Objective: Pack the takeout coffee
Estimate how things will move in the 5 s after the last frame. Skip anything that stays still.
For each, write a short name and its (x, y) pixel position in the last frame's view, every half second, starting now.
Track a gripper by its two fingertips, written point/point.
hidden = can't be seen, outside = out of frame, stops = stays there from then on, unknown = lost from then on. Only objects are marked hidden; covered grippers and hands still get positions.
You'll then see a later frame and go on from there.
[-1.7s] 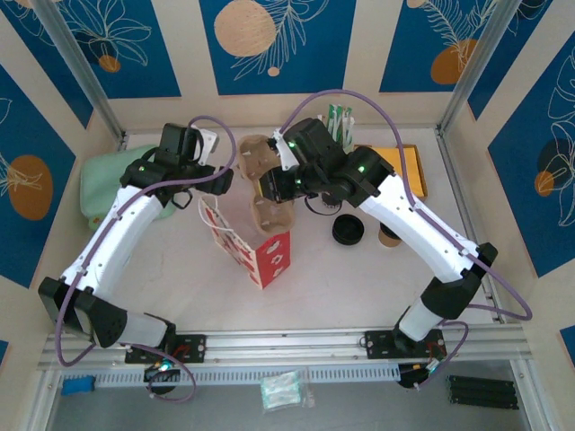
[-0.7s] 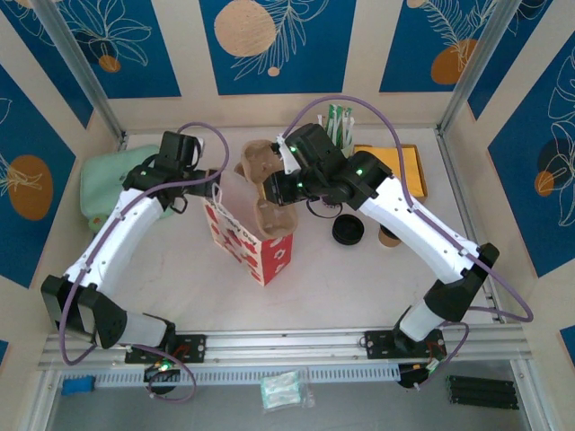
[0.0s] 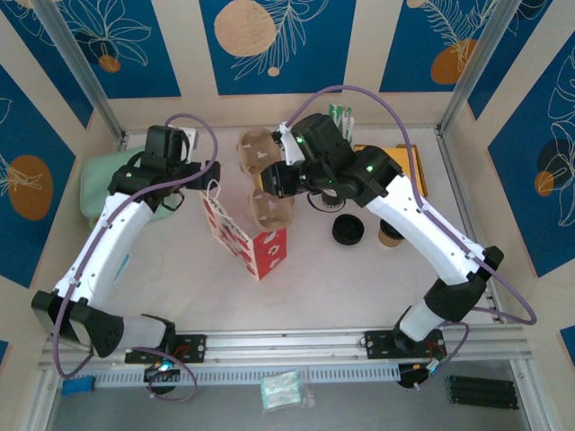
brown pulp cup carrier: (265, 180) (257, 176) (250, 173) (242, 172) (236, 180) (236, 185) (237, 189) (238, 193) (240, 199) (241, 204) (240, 209)
robot's left gripper: (175, 166)/(211, 170) (172, 162)/(209, 165) (173, 166)/(209, 166) (187, 189)/(216, 184) (200, 193)/(215, 189) (206, 195)/(208, 194) stops
robot's right gripper: (265, 180)/(271, 179) (255, 165)/(261, 164) (247, 168)/(253, 167) (242, 171)/(247, 169) (236, 181)/(241, 178) (236, 185)/(242, 182) (236, 190)/(241, 186) (239, 194)/(245, 190) (241, 199)/(246, 195) (241, 209)/(246, 205) (242, 213)/(247, 208)

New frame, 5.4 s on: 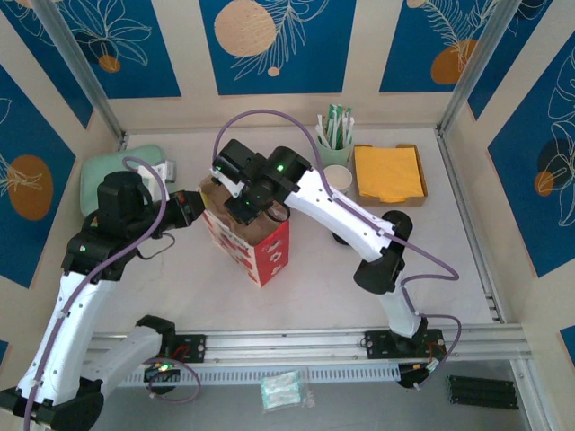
brown pulp cup carrier: (239, 209) (236, 210) (240, 215) (244, 219) (249, 223) (251, 227) (250, 230) (249, 233) stops
red and white paper bag: (246, 226) (243, 229) (247, 232) (250, 236) (253, 239) (254, 240) (253, 239) (252, 238) (252, 236) (250, 233) (249, 230)
robot's right gripper: (240, 213)/(245, 209) (238, 212)/(243, 207) (244, 221)/(249, 217) (249, 228)/(254, 223) (252, 230)/(257, 225) (252, 235)/(257, 231) (250, 233)/(255, 230) (252, 241)/(257, 238) (256, 246)/(261, 244) (250, 253)/(266, 245) (238, 238)/(259, 227)

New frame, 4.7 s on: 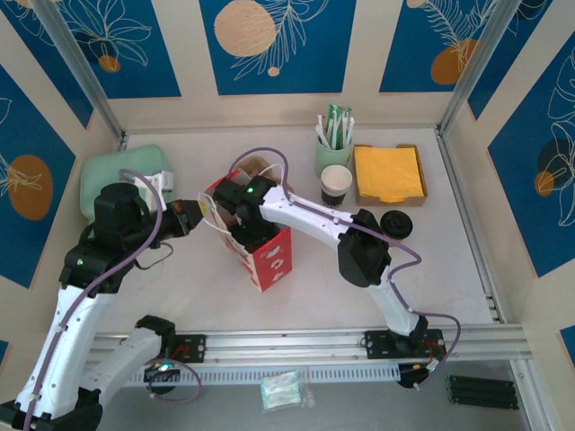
robot's left gripper: (203, 205)/(203, 205) (199, 205)/(207, 203) (188, 198)/(213, 190) (182, 187)/(206, 174) (231, 160)/(253, 145) (275, 144)/(300, 131) (276, 140)/(301, 127) (280, 143)/(304, 130) (282, 144)/(307, 131) (285, 144)/(309, 131) (288, 143)/(312, 130)
robot's right gripper: (246, 249)/(265, 239) (235, 233)/(257, 222) (231, 213)/(254, 202) (250, 191)/(275, 181) (330, 187)/(357, 187) (358, 195)/(382, 203) (371, 199)/(395, 208) (379, 203)/(404, 212) (383, 207)/(412, 217) (380, 214)/(408, 223) (380, 219)/(408, 228)

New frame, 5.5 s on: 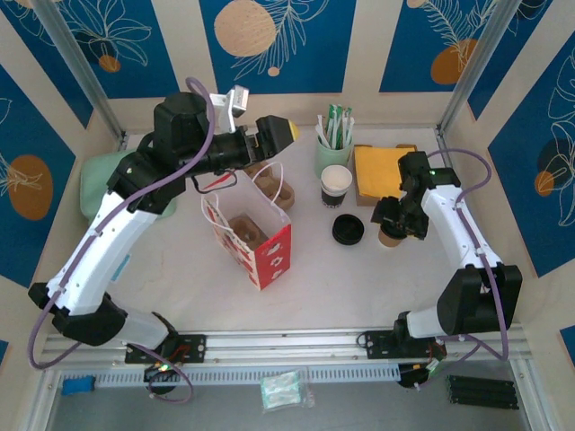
brown coffee cup with black lid: (394, 229) (394, 229) (394, 229) (393, 228) (392, 228) (392, 227) (391, 227) (386, 229) (369, 235) (351, 240) (341, 249)
robot's left gripper: (273, 144)/(296, 132) (266, 146)/(289, 133) (258, 146)/(281, 133) (251, 143)/(274, 130) (251, 143)/(273, 130) (251, 143)/(272, 130) (249, 143)/(272, 130) (248, 143)/(270, 131) (248, 143)/(269, 132) (228, 144)/(253, 136) (215, 154)/(241, 145)
robot's right gripper: (382, 224)/(410, 233) (385, 222)/(412, 232) (384, 216)/(412, 226) (385, 215)/(412, 225) (386, 215)/(410, 224) (385, 215)/(410, 224) (384, 215)/(409, 225) (383, 217)/(406, 226) (380, 213)/(403, 220) (351, 216)/(375, 219) (331, 244)/(354, 240)

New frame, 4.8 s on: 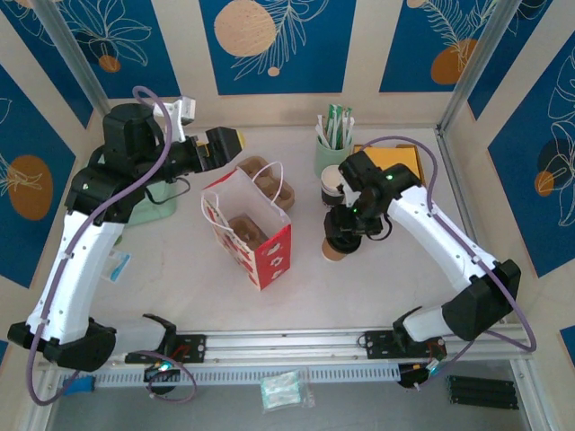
brown coffee cup with black lid: (341, 243) (341, 258) (342, 268) (342, 268) (342, 268) (343, 263) (338, 208) (309, 172) (270, 194) (247, 213) (250, 225)
robot's left gripper: (216, 147)/(242, 139) (212, 158)/(239, 151) (199, 168)/(231, 166) (187, 171)/(222, 172) (185, 168)/(221, 170) (185, 172)/(220, 174) (187, 188)/(215, 189) (194, 199)/(205, 199) (202, 198)/(203, 198) stops
robot's right gripper: (334, 233)/(358, 232) (331, 252)/(354, 246) (331, 263)/(355, 255) (332, 267)/(359, 257) (331, 268)/(358, 259) (335, 261)/(357, 254) (335, 208)/(360, 204) (311, 175)/(336, 170) (252, 191)/(274, 181) (247, 212)/(269, 200) (243, 225)/(263, 211)

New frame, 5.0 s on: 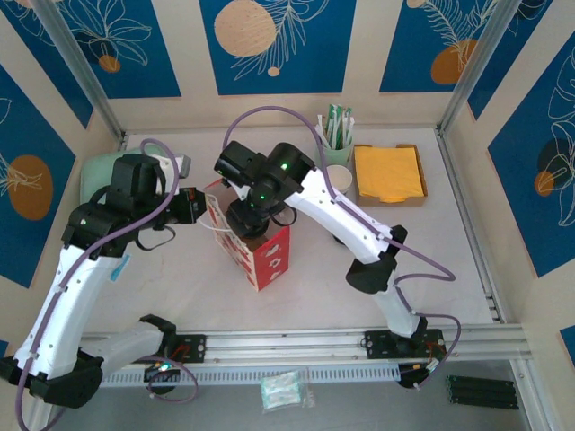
brown coffee cup with black lid: (250, 225) (250, 226) (252, 230) (254, 236) (257, 241) (257, 243) (258, 246) stops
robot's left gripper: (204, 200)/(205, 200) (204, 200)/(205, 200) (203, 204)/(203, 204) (201, 206)/(202, 206) stops
robot's right gripper: (243, 225)/(263, 211) (242, 226)/(261, 212) (243, 227)/(262, 213) (247, 235)/(266, 221) (249, 237)/(268, 223) (247, 241)/(265, 228) (250, 245)/(268, 231) (257, 253)/(274, 239) (257, 252)/(275, 239) stops

